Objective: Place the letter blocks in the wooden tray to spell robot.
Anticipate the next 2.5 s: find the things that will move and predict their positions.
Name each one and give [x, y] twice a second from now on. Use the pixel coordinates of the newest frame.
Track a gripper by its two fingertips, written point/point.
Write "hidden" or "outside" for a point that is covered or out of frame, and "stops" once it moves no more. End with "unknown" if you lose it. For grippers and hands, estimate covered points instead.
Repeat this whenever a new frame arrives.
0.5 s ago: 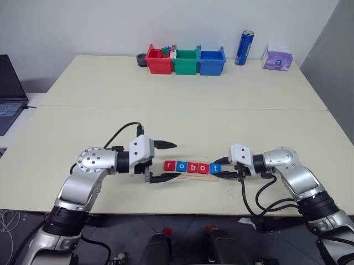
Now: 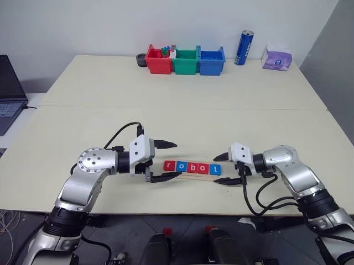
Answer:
right gripper: [213, 160]/[213, 181] [230, 151]/[227, 170] [224, 165]/[224, 166] [220, 168]/[220, 169] [216, 167]/[216, 168] [213, 168]/[213, 169]

